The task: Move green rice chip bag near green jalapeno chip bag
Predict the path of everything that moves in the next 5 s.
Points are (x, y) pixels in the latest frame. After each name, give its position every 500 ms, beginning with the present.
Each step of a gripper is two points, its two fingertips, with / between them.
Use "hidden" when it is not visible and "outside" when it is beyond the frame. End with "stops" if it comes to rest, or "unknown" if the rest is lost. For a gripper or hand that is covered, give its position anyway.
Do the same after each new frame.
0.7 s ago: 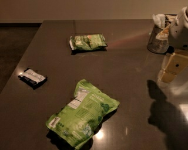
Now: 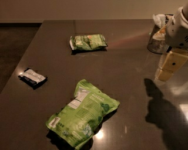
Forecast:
green rice chip bag: (82, 114) (82, 114) (82, 114) (82, 114) (82, 114) (82, 114) (80, 113) (84, 97) (87, 78) (90, 61) (92, 53)
robot gripper: (153, 37)/(158, 84) (140, 46)/(149, 96) (122, 57)/(135, 111) (100, 68)/(117, 126) (82, 82)/(105, 138) (76, 92)/(99, 138) (76, 105)/(90, 129) (84, 94)/(90, 108) (89, 77)/(91, 86) (91, 61)/(92, 69) (91, 53)/(92, 60)

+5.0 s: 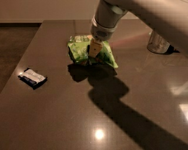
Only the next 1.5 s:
green rice chip bag: (92, 53) (94, 50) (97, 48) (98, 46)
robot gripper: (91, 53)/(92, 60) (93, 51)/(94, 57) (95, 48)/(95, 54) (96, 46)/(97, 52)

